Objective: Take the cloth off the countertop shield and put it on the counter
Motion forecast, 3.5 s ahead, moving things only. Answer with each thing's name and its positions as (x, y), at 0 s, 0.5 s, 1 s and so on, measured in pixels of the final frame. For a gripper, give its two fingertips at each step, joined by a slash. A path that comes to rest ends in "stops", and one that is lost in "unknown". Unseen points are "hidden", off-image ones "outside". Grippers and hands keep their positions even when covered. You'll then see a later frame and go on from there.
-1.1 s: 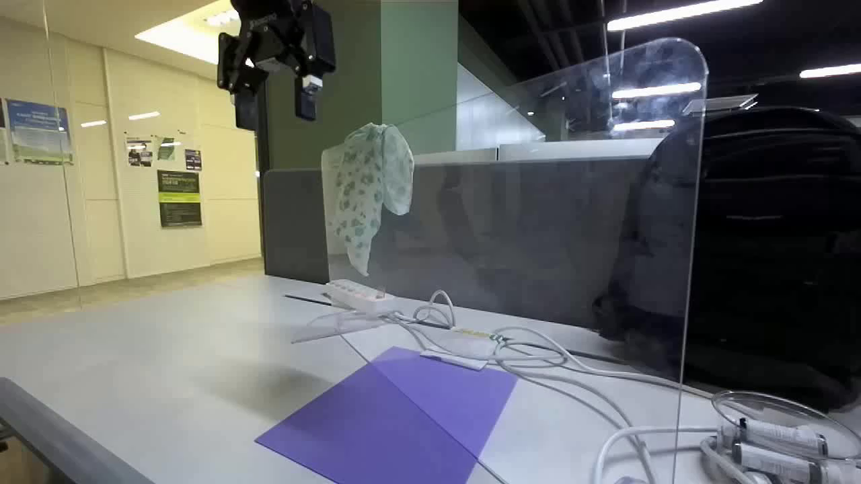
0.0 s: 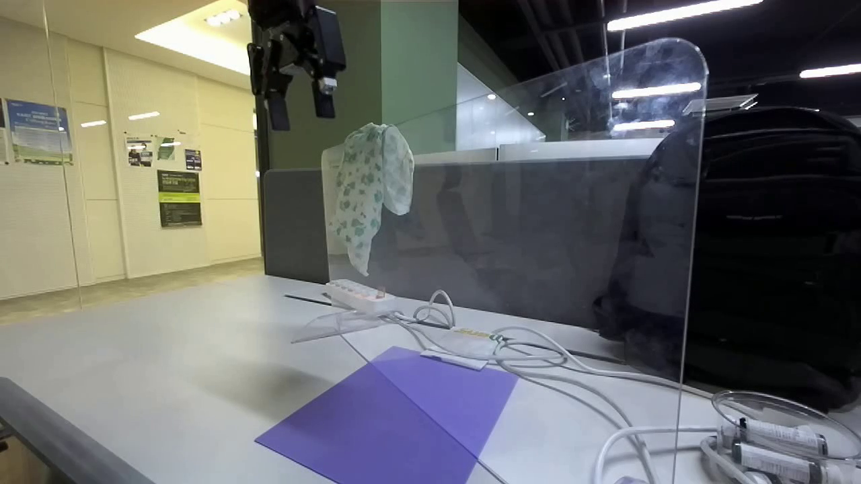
white cloth with green pattern: (369, 187) (369, 187) (369, 187) (368, 187) (367, 187) (352, 200) (309, 288) (276, 364)
black robot gripper: (280, 129)/(326, 117) (332, 122)/(367, 111) (352, 128)/(376, 122) (356, 135)/(368, 133) (352, 136)/(358, 134) (302, 155)/(307, 154) (258, 189)/(264, 189) (243, 210)/(249, 210)

